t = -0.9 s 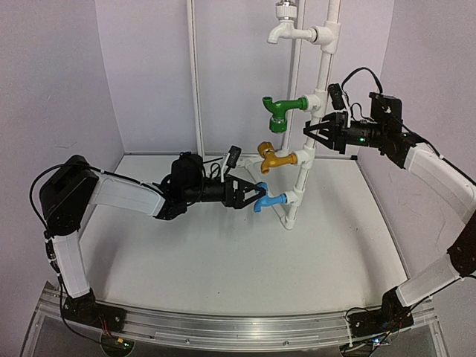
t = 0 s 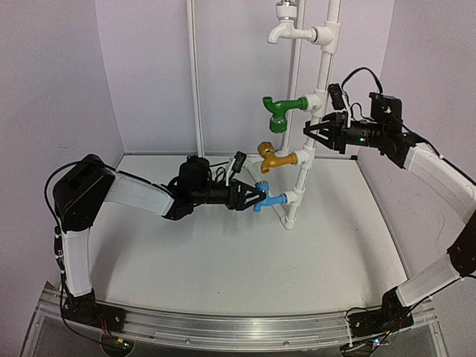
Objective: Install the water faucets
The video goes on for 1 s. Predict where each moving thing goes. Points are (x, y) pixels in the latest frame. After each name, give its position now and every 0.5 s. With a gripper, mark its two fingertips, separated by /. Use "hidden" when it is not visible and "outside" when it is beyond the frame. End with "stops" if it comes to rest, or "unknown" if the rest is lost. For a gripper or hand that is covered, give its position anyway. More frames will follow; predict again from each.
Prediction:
left gripper: (266, 196)/(264, 193) (268, 198)/(265, 193) (268, 206)/(264, 193)

